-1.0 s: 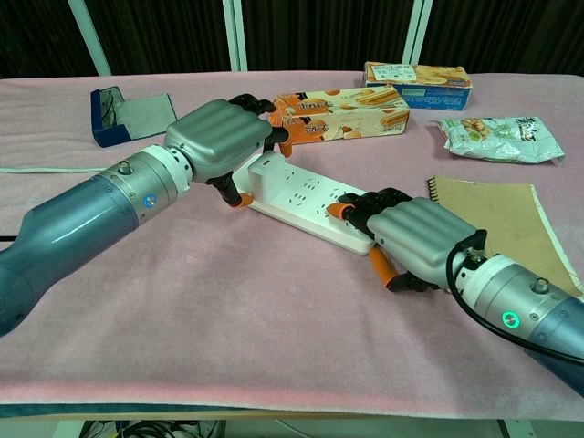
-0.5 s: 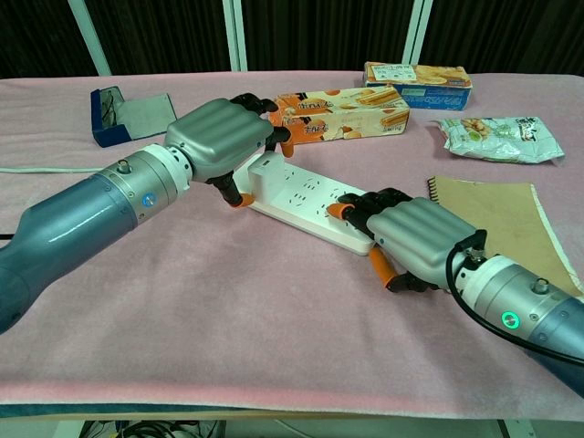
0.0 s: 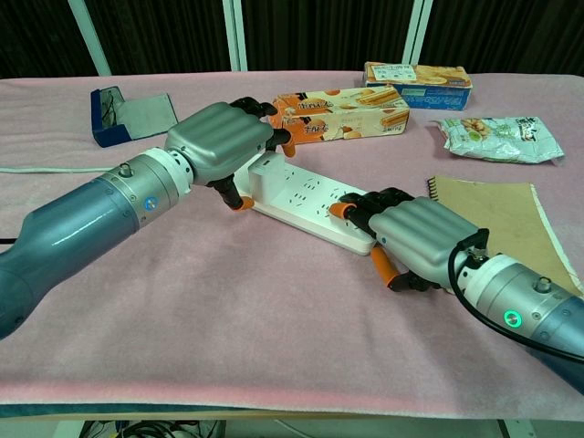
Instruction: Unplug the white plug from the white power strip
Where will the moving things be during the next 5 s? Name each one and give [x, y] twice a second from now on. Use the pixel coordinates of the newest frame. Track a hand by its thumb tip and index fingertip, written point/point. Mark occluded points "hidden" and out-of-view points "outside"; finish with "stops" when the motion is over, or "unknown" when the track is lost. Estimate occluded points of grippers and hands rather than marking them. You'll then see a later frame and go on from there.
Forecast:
white plug adapter: [266, 177] [267, 178] [268, 177] [268, 177] [267, 179] [265, 172] [263, 173] [263, 168] [257, 172] [258, 174] [258, 161]
white power strip: [310, 203] [311, 203] [312, 202] [312, 202] [311, 203] [304, 201] [303, 203] [301, 200] [296, 204] stops
left robot hand: [253, 202]/[291, 155] [255, 207]/[292, 164] [259, 203]/[292, 167] [260, 203]/[290, 172] [259, 206]/[287, 176] [255, 195]/[286, 169] [254, 199]/[283, 173] [253, 193]/[283, 170] [245, 195]/[278, 172] [246, 197]/[278, 174] [249, 185]/[280, 157]
right robot hand: [374, 248]/[329, 209] [376, 247]/[331, 208] [376, 246]/[331, 206] [376, 245]/[331, 206] [376, 245]/[330, 206] [373, 245]/[327, 204] [372, 247]/[326, 206] [371, 246]/[325, 204] [369, 255]/[318, 213] stops

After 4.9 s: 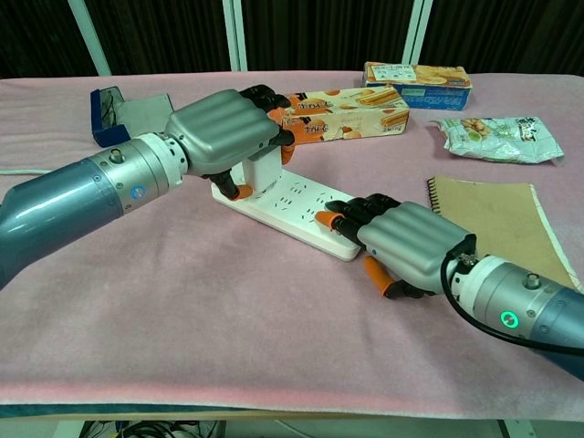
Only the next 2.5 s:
white plug adapter: [262, 167] [244, 135] [143, 171] [118, 221] [120, 204] [119, 205]
left robot hand: [251, 190]/[283, 163] [239, 166]/[270, 131] [136, 201]/[172, 169] [111, 249]/[151, 208] [96, 226]/[143, 128] [37, 33]/[78, 0]
right robot hand: [368, 258]/[316, 216] [364, 255]/[317, 213] [442, 155]/[401, 107] [564, 105]/[524, 56] [582, 87]/[573, 37] outside

